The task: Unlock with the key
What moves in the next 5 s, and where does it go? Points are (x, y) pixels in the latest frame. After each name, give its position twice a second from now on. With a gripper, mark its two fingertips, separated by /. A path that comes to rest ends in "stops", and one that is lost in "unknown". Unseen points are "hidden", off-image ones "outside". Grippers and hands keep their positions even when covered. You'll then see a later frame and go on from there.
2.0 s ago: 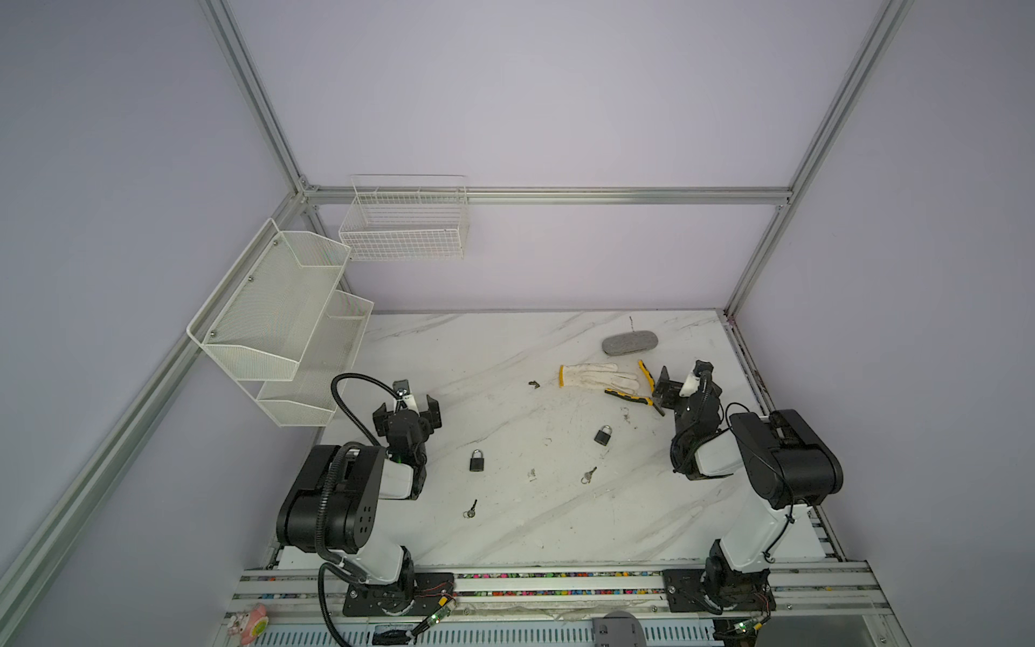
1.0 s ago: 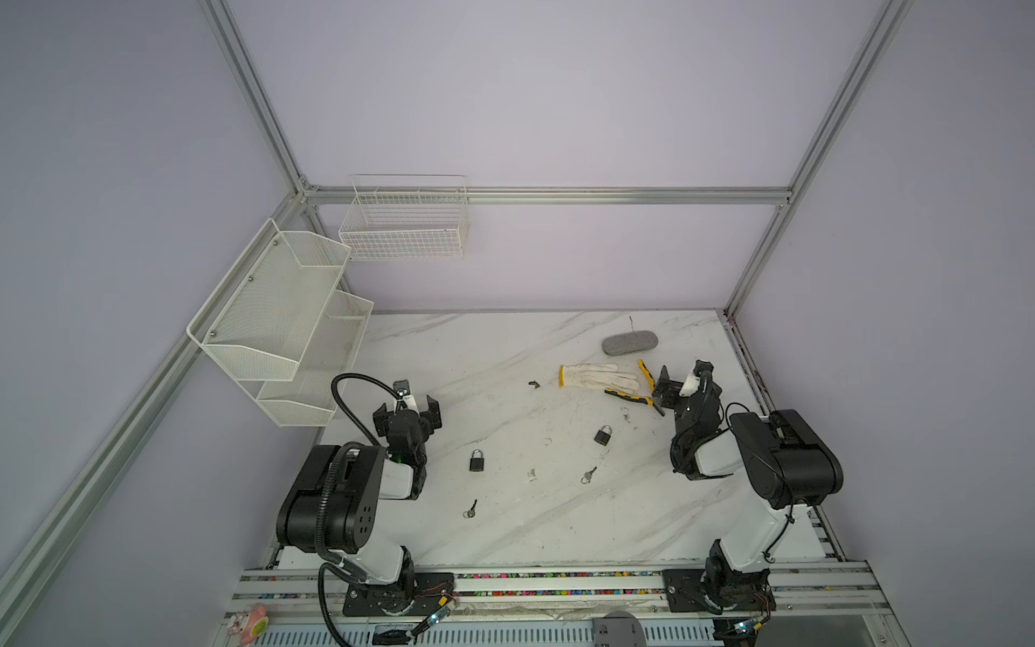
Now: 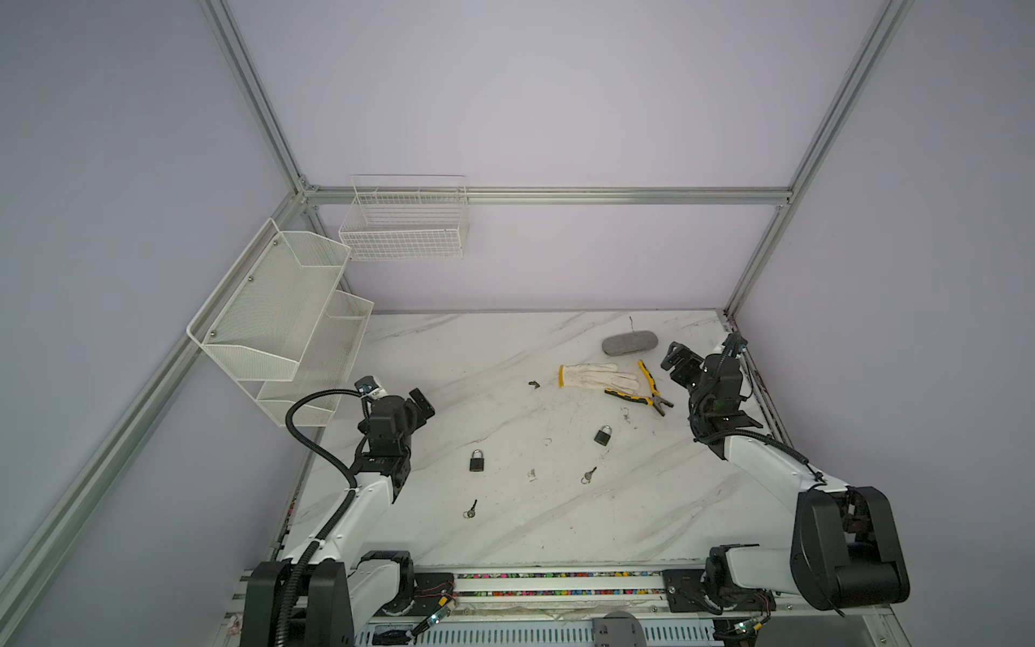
silver key: (589, 474) (589, 474) (589, 474) hidden hidden hidden hidden hidden hidden hidden (566, 455)
robot's left gripper: (381, 412)/(417, 391) (422, 410)/(456, 395) (461, 426)/(496, 420) (477, 437)/(513, 435) (481, 442)/(518, 440) (481, 443)/(518, 440) (488, 450)/(526, 447) (490, 453)/(528, 450) (490, 453)/(528, 450) (489, 453)/(527, 449) (493, 448)/(529, 439)
robot's right gripper: (674, 344)/(705, 364) (612, 379)/(646, 390) (569, 438)/(603, 440) (568, 476)/(603, 476) (563, 476)/(597, 476) (546, 471)/(578, 467) (571, 474)/(595, 471) (580, 480)/(593, 477) (583, 478)/(591, 476) (583, 479)/(586, 478) (576, 466)/(577, 466)

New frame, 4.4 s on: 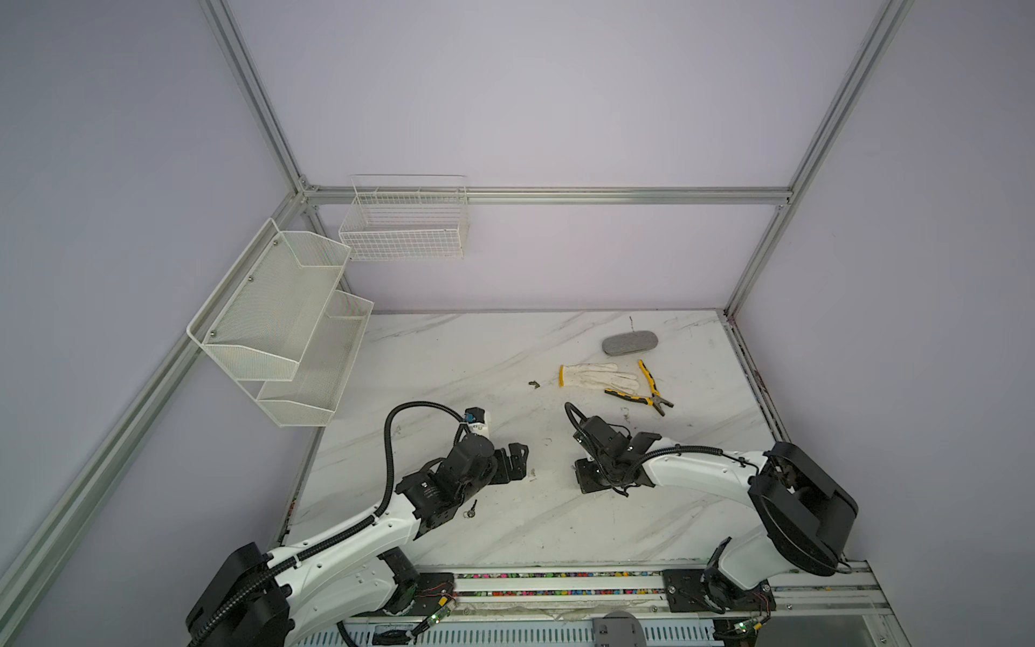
silver key: hidden (566, 455) (557, 435) (548, 414) (545, 412) (544, 411) (550, 404) (558, 394) (563, 389) stops
robot's left gripper: (489, 453)/(527, 449) (493, 449)/(529, 441) (505, 424)/(534, 408) (530, 408)/(548, 397) (539, 404)/(547, 399) (542, 404)/(546, 402) (543, 400)/(544, 399) (553, 378)/(554, 378) (567, 374)/(568, 375) (573, 368)/(573, 369) (576, 369)/(577, 369)
robot's right gripper: (583, 479)/(587, 478) (579, 470)/(580, 470) (560, 440)/(561, 440) (551, 420)/(552, 419) (549, 419)/(550, 419) (548, 419)/(549, 419) (545, 420)/(553, 418) (563, 395)/(574, 393) (572, 386)/(577, 385) (568, 390)/(570, 389) (567, 388)/(568, 386)

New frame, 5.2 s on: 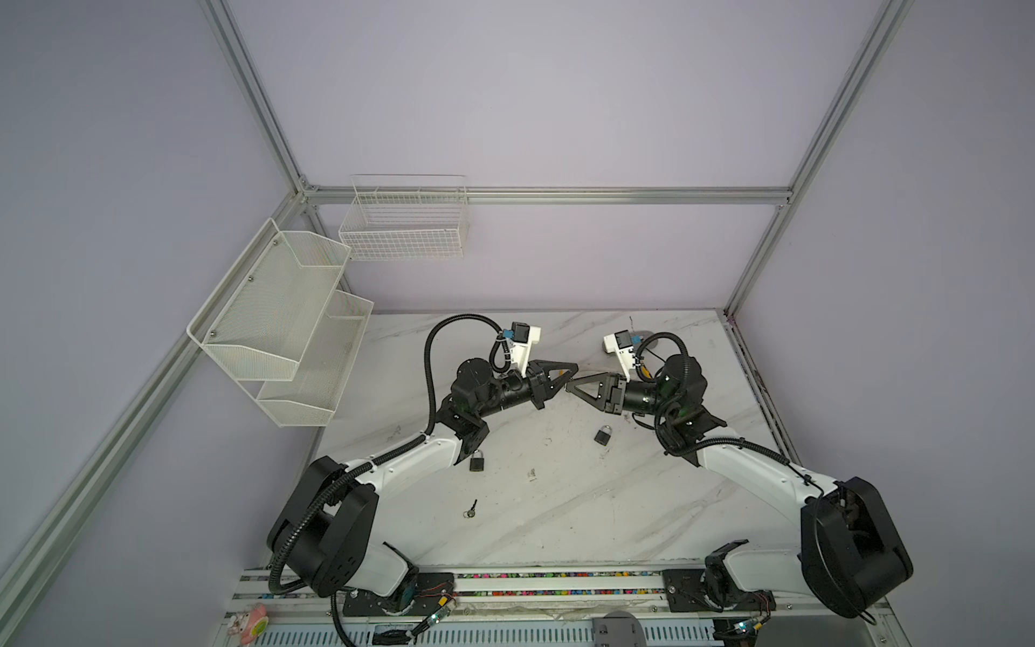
silver key: (566, 383) (567, 381) (579, 375) (608, 373) (642, 378) (652, 379) (650, 380) (642, 386) (623, 397) (599, 411) (595, 413)
robot's left gripper: (577, 368)/(577, 368) (578, 366)/(579, 367) (574, 363)/(584, 371) (547, 370)/(579, 377) (569, 412)/(606, 426) (591, 427)/(619, 441) (596, 429)/(614, 439) (596, 432)/(608, 438) (556, 437)/(567, 440) (535, 449)/(547, 450) (531, 454)/(547, 454)
robot's right gripper: (568, 385)/(569, 384) (568, 383)/(569, 383) (573, 379)/(573, 379) (607, 380)/(608, 381) (642, 380)/(644, 381) (651, 383)/(653, 384) (650, 385)/(652, 386) (648, 387)/(650, 388) (619, 403)/(621, 403) (598, 417)/(600, 418) (596, 419)/(597, 420)

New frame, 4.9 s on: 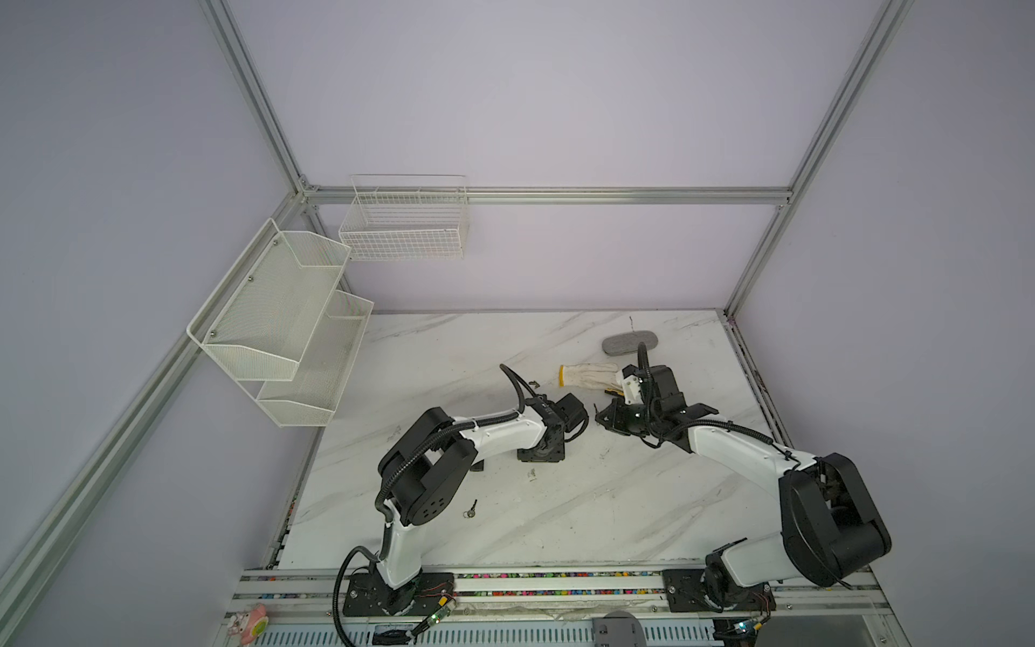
silver key: (595, 412) (594, 415) (592, 417) (572, 438) (557, 439) (544, 434) (531, 430) stops
robot's left gripper: (530, 453)/(548, 453) (531, 454)/(547, 453) (532, 453)/(545, 452) (525, 417)/(537, 414) (521, 412)/(532, 407) (519, 413)/(530, 408) stops
robot's right gripper: (596, 418)/(597, 419) (595, 421)/(597, 422) (594, 422)/(596, 422) (578, 443)/(579, 443) (539, 452)/(540, 452) (530, 439)/(531, 440) stops

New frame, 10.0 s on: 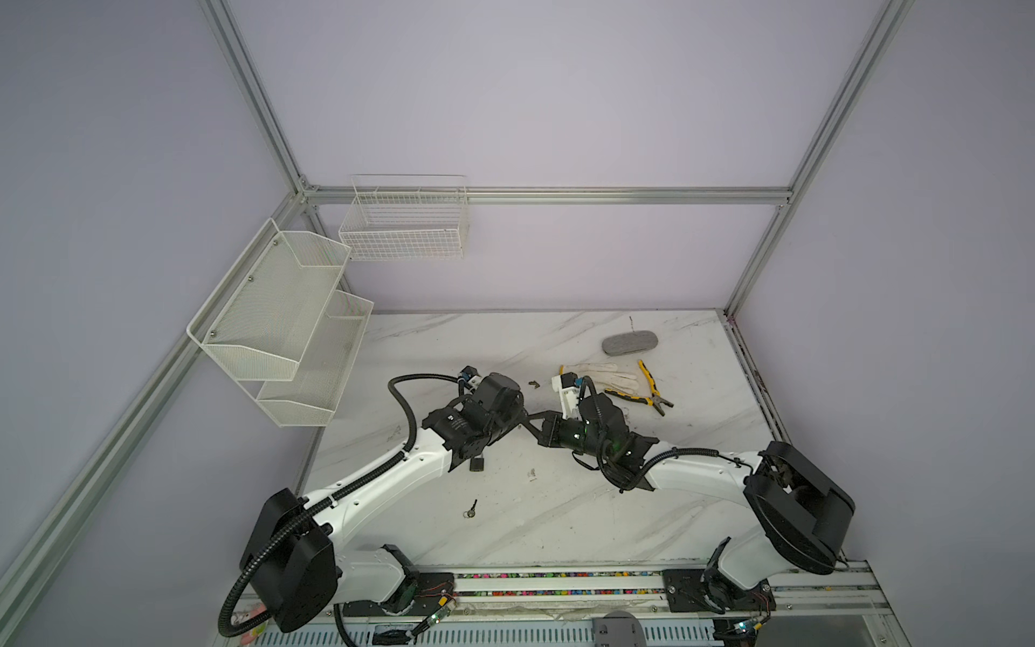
silver key: (519, 414) (522, 417) (519, 421) (522, 415) (527, 407) (526, 409) (526, 409) (526, 407) (526, 404) (528, 396) (530, 389)
robot's left gripper: (511, 413)/(521, 405) (515, 412)/(525, 404) (516, 408)/(526, 400) (517, 405)/(526, 397) (517, 403)/(526, 396) (517, 403)/(526, 395) (518, 403)/(527, 395) (519, 401)/(528, 394) (520, 399)/(529, 390) (522, 391)/(530, 382) (525, 382)/(532, 374)
robot's right gripper: (522, 420)/(522, 420) (523, 422)/(528, 422) (518, 425)/(524, 427) (523, 419)/(529, 421) (528, 410)/(534, 412) (528, 414)/(533, 416) (528, 413)/(531, 414) (528, 410)/(531, 411) (528, 409)/(529, 409) (528, 401)/(528, 402) (530, 393)/(531, 394)

